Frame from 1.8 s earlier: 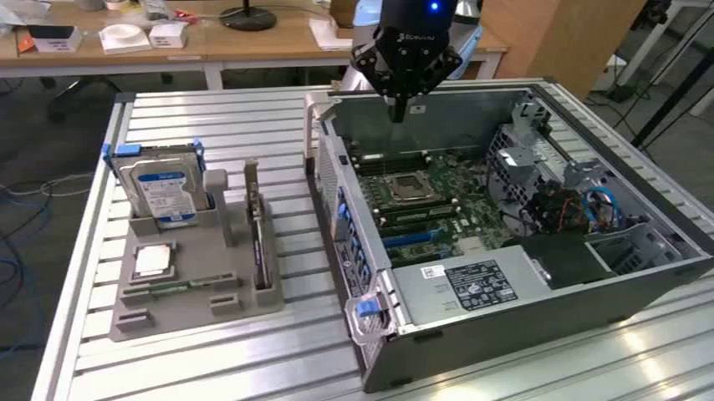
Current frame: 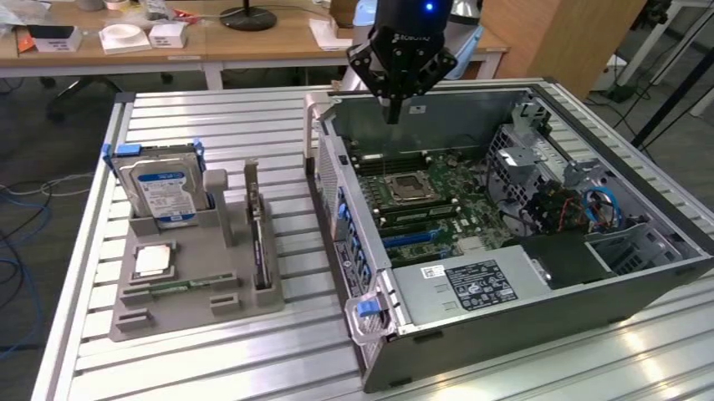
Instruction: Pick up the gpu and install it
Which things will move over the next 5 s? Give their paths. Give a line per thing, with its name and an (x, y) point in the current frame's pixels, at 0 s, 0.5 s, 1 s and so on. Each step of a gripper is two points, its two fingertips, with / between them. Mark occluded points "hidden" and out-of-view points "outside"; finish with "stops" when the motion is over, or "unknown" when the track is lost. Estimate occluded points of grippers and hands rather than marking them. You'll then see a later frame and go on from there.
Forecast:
gripper: (389, 119)/(388, 119) (386, 120)/(386, 120) (383, 120)/(383, 120) (380, 121)/(380, 121) (378, 121)/(377, 121) (374, 121)/(374, 121) (370, 122)/(370, 122) (367, 122)/(366, 122) (362, 123)/(362, 123) (358, 123)/(358, 123) (354, 123)/(354, 123)

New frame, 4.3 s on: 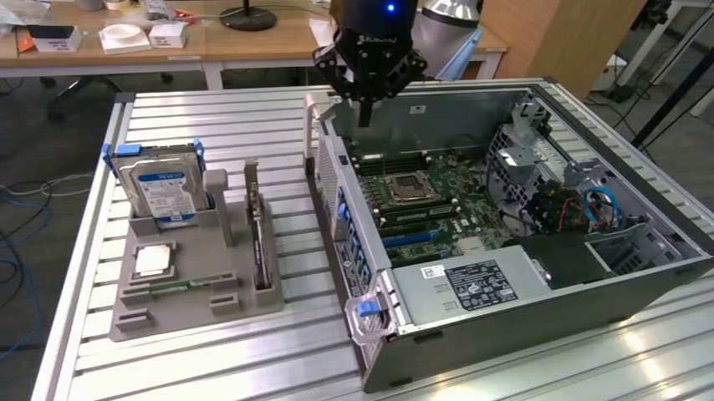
gripper: (360, 123)/(359, 123) (356, 123)/(355, 123) (352, 124)/(351, 124) (348, 124)/(347, 124) (344, 125)/(343, 125) (339, 125)/(339, 125) (335, 126)/(334, 126) (330, 126)/(330, 126) (325, 127)/(325, 127) (321, 127)/(321, 127) (317, 128)/(316, 128)

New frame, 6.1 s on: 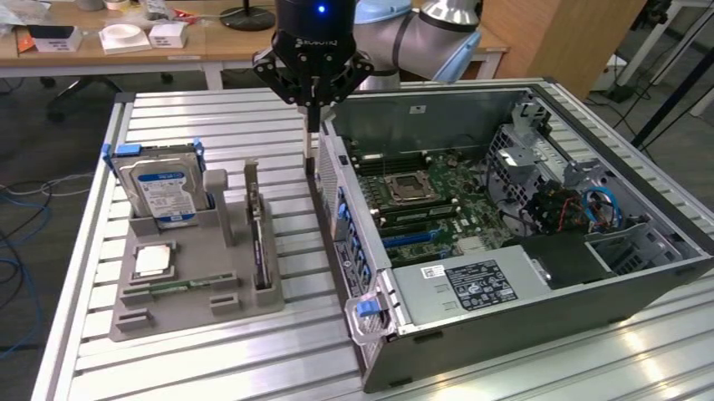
gripper: (312, 128)/(311, 128) (312, 128)/(311, 128) (310, 128)/(310, 128) (310, 128)/(310, 128) (310, 128)/(310, 128) (309, 128)/(308, 128) (302, 129)/(302, 129) (295, 130)/(295, 130) (289, 130)/(289, 130) (285, 131)/(285, 131) (282, 132)/(282, 132)

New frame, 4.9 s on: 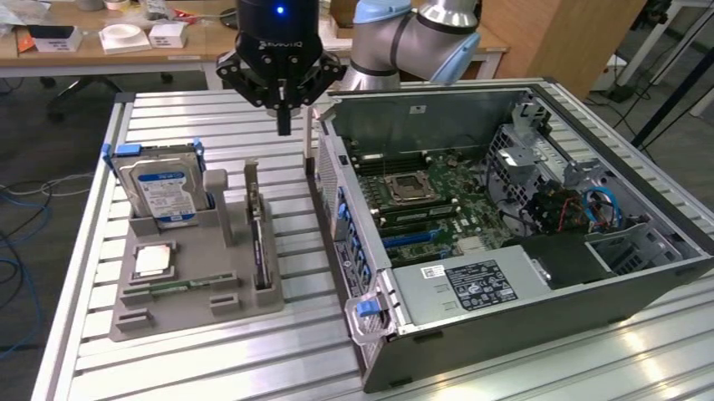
gripper: (283, 132)/(282, 132) (280, 132)/(280, 132) (277, 133)/(277, 133) (274, 133)/(274, 133) (270, 134)/(270, 134) (266, 135)/(266, 135) (264, 137)/(263, 137) (262, 139)/(262, 139) stops

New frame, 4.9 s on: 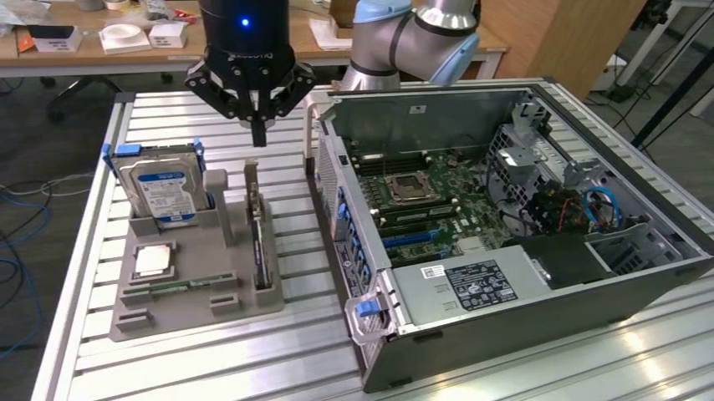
gripper: (259, 143)/(258, 143) (257, 144)/(256, 144) (254, 146)/(253, 146) (252, 147)/(251, 147) (252, 147)/(251, 147) (252, 147)/(251, 147) (252, 147)/(251, 147) (252, 147)/(250, 147) (260, 147)/(242, 148) (268, 146)/(234, 147) (270, 145)/(232, 147)

